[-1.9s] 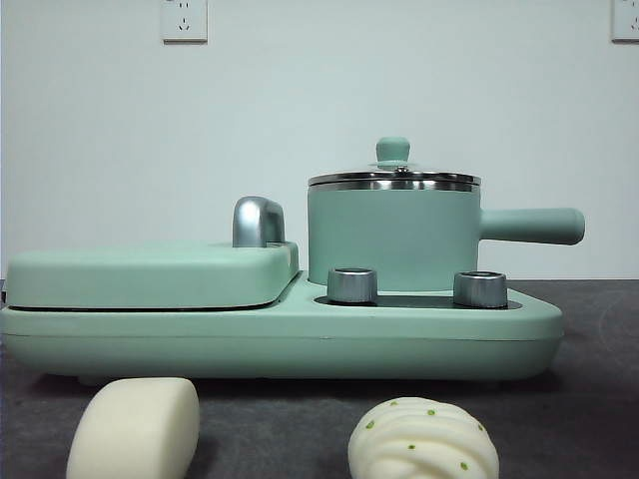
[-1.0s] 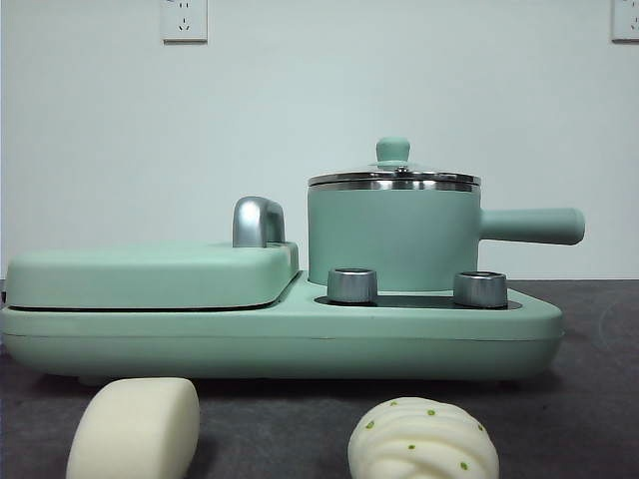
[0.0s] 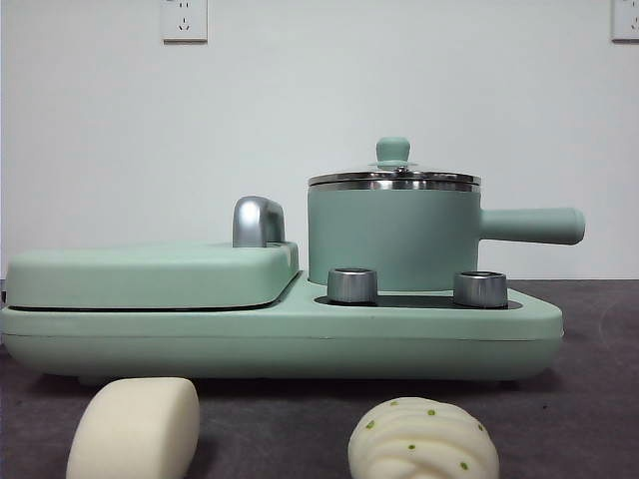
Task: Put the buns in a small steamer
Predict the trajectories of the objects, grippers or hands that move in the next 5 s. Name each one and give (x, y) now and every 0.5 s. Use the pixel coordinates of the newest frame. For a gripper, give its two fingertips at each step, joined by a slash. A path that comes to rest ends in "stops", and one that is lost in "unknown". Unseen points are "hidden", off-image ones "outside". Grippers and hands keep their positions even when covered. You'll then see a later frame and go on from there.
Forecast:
glass pot lid with green knob: (394, 172) (394, 172) (394, 172) (394, 172) (394, 172) (394, 172) (394, 172) (394, 172) (395, 165) (397, 140) (368, 103)
left gripper: outside (62, 53)/(67, 47) (74, 40)/(106, 19) (190, 37)/(223, 13) (297, 70)/(333, 47) (367, 119)/(405, 100) (391, 153)/(425, 140) (397, 157)/(417, 148) (405, 152)/(413, 146) (407, 123)/(416, 118) (380, 81)/(389, 74)
right gripper: outside (576, 16)/(582, 22) (557, 25)/(581, 32) (548, 10)/(576, 19) (543, 2)/(573, 10) (542, 0)/(572, 8) (542, 0)/(572, 8) (542, 0)/(572, 9) (543, 1)/(573, 11) stops

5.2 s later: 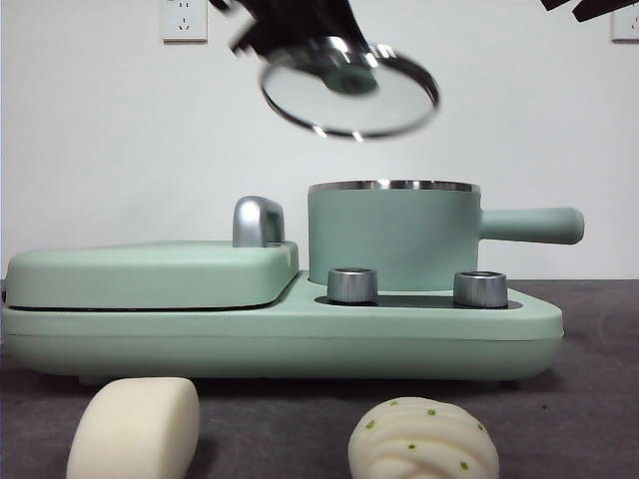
glass pot lid with green knob: (349, 86) (255, 39) (133, 68) (68, 76) (68, 61) stops
plain white bun: (134, 435) (134, 435) (134, 435) (134, 435) (134, 435) (134, 435) (138, 423) (189, 265) (289, 60) (361, 83) (377, 153)
left gripper: (362, 63)/(372, 55) (269, 23)/(283, 14) (151, 51)/(167, 41) (83, 55)/(99, 47) (85, 40)/(101, 33) stops
right gripper: (544, 6)/(576, 17) (538, 3)/(568, 17) (508, 7)/(528, 19) (393, 56)/(414, 69) (199, 179)/(259, 191) (93, 383)/(176, 338) (111, 458)/(174, 415) (170, 264)/(232, 262) (268, 38)/(327, 74) (343, 66)/(391, 89) (360, 167)/(405, 177)

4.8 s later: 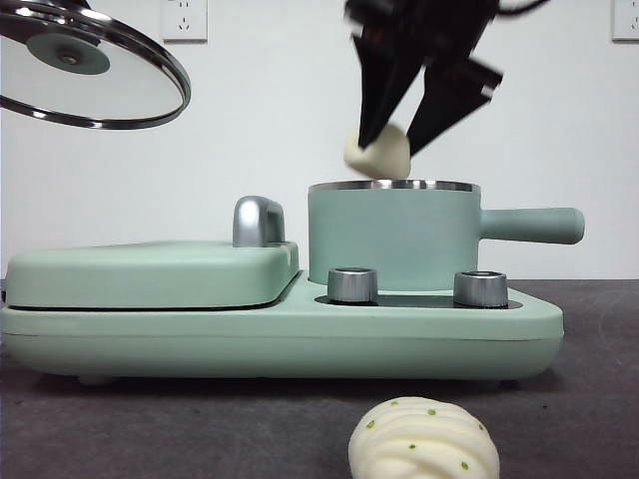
swirled bun with green specks: (423, 451) (423, 451) (423, 451) (423, 451) (423, 451) (423, 451) (423, 451) (423, 451) (428, 410) (448, 178) (452, 50)
right gripper: (362, 146)/(405, 157) (357, 193)/(404, 202) (349, 198)/(400, 205) (340, 84)/(397, 99) (340, 72)/(404, 98) (354, 123)/(416, 149) (410, 301)/(471, 281) (392, 453)/(452, 417) (399, 438)/(447, 409) (416, 185)/(473, 182) (420, 46)/(477, 54)

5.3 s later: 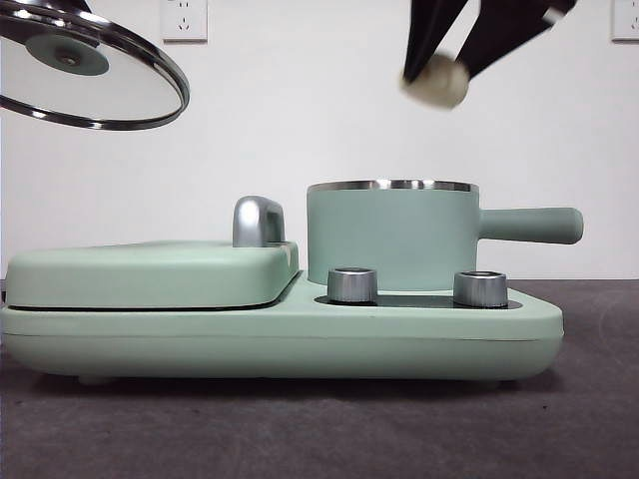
glass pot lid with green knob: (67, 64) (67, 64) (66, 65) (64, 67) (63, 70) (64, 70) (70, 69) (176, 72) (291, 102) (366, 127) (388, 139)
swirled bun with green specks: (435, 81) (408, 178) hidden hidden hidden hidden hidden hidden hidden hidden hidden
left gripper: (84, 42)/(100, 35) (84, 42)/(100, 35) (83, 43)/(99, 36) (81, 46)/(97, 39) (80, 49)/(96, 42) (81, 49)/(97, 42) (87, 49)/(103, 42) (190, 54)/(205, 45) (304, 85)/(316, 75) (378, 108)/(387, 100) (399, 122)/(407, 115)
right gripper: (408, 81)/(457, 82) (388, 182)/(425, 179) (384, 198)/(424, 197) (375, 196)/(429, 196) outside (397, 7)/(452, 18) (518, 31)/(589, 41) (594, 9)/(637, 20) (607, 3)/(637, 15) stops

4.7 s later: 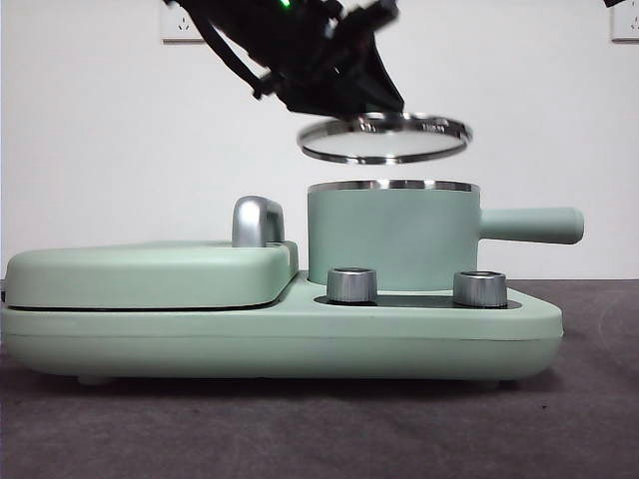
glass pot lid with green knob: (384, 132) (390, 142) (395, 154) (396, 168) (396, 169) (396, 170) stops
left gripper: (395, 113)/(403, 106) (401, 126)/(409, 119) (406, 140)/(414, 133) (406, 155)/(414, 149) (406, 157)/(414, 151) (405, 158)/(413, 152) (403, 159)/(411, 153) (402, 161)/(411, 154) (378, 160)/(407, 153) (317, 117)/(354, 101) (221, 88)/(259, 63)
right gripper: (607, 4)/(637, 15) (608, 7)/(637, 18) (609, 9)/(637, 20) (609, 9)/(637, 20) (605, 15)/(637, 27) (597, 30)/(637, 44) (593, 38)/(637, 52) (592, 38)/(637, 52) (592, 38)/(637, 52) (583, 29)/(637, 46) (526, 26)/(591, 50)

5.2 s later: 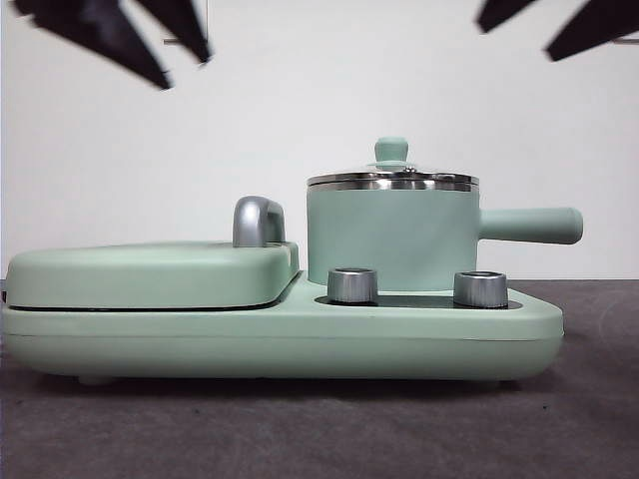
left gripper: (168, 86)/(207, 58) (73, 90)/(111, 58) (69, 60)/(106, 23) (71, 56)/(79, 46) (71, 55)/(78, 46) (42, 62)/(49, 53) outside outside outside outside outside
right gripper: (481, 27)/(550, 56) (350, 38)/(423, 78) (319, 61)/(395, 103) (346, 71)/(358, 81) (346, 70)/(357, 80) (346, 70)/(357, 80) (346, 69)/(357, 79) (360, 68)/(370, 78) (396, 69)/(405, 78) outside outside

